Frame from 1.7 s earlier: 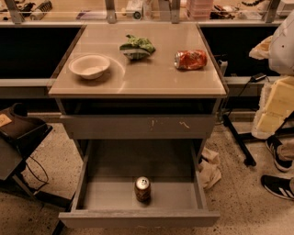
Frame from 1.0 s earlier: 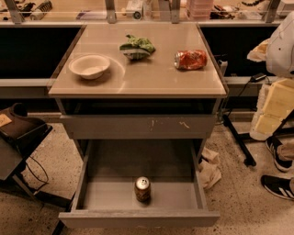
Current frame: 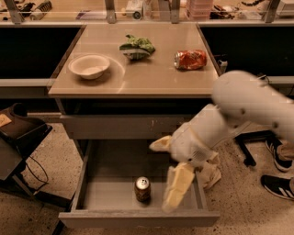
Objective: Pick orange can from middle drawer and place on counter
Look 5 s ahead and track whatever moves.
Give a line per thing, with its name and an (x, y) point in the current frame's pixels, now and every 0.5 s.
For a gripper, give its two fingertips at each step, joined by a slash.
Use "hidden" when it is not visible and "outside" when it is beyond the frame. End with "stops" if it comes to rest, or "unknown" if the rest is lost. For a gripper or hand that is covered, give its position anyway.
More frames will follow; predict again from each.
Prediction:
robot gripper: (168, 209)/(151, 147) (158, 212)/(139, 151) (152, 209)/(140, 148) (150, 201)/(151, 141) (143, 197)/(153, 140) (133, 193)/(150, 141) (124, 190)/(147, 143) (121, 190)/(145, 143) (125, 194)/(150, 147) (131, 198)/(155, 153) (128, 196)/(153, 156)

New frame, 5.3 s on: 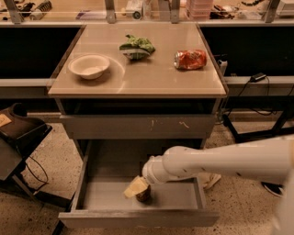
orange can: (143, 189) (143, 189) (142, 190) (142, 189) (142, 187) (142, 187) (142, 187) (142, 187) (142, 187) (144, 185) (149, 179)
robot gripper: (126, 194)/(151, 158) (118, 199)/(142, 162) (115, 201)/(140, 165) (114, 192)/(139, 161) (118, 184)/(142, 156) (124, 186)/(146, 159) (131, 187)/(153, 163) (133, 192)/(151, 170) (131, 193)/(144, 176) (133, 192)/(142, 178) (141, 185)/(149, 173)

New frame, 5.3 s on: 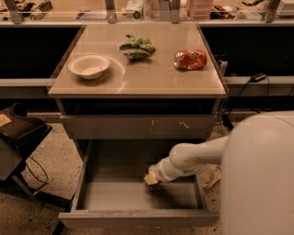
orange can: (153, 175) (183, 167) (198, 163) (204, 150) (206, 118) (208, 86) (204, 69) (196, 59) (182, 56) (165, 54) (162, 56)
robot gripper: (147, 181)/(153, 170) (176, 171)/(182, 161) (191, 166)/(196, 157) (196, 155)/(201, 145) (197, 125)/(202, 113) (198, 95)/(203, 81) (194, 77)/(198, 63) (188, 65)/(191, 52) (174, 61)/(178, 48) (159, 57)/(164, 46) (156, 59)/(161, 48)

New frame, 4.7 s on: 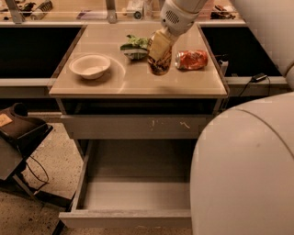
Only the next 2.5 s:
orange can: (160, 53) (163, 57) (163, 60) (159, 56) stops

